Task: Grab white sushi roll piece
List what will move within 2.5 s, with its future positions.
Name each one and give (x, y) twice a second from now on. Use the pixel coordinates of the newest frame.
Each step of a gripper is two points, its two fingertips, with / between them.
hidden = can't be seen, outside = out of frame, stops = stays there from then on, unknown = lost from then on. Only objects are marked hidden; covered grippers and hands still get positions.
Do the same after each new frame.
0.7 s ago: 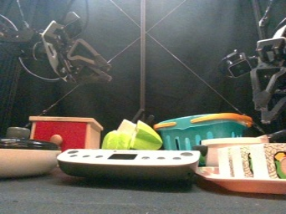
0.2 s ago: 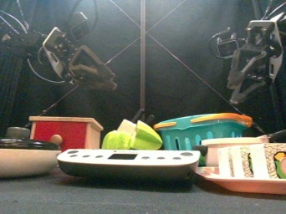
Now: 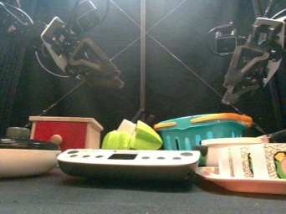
left gripper: (120, 73)/(123, 85) (119, 82)/(123, 94) (110, 78)/(114, 90) (106, 75)/(110, 88) (103, 75)/(107, 87) (102, 77)/(106, 90)
right gripper: (226, 87)/(225, 103) (224, 111)/(224, 123) (218, 133)/(220, 139) (219, 145)/(223, 149) (221, 156)/(227, 158) (222, 160)/(228, 161)

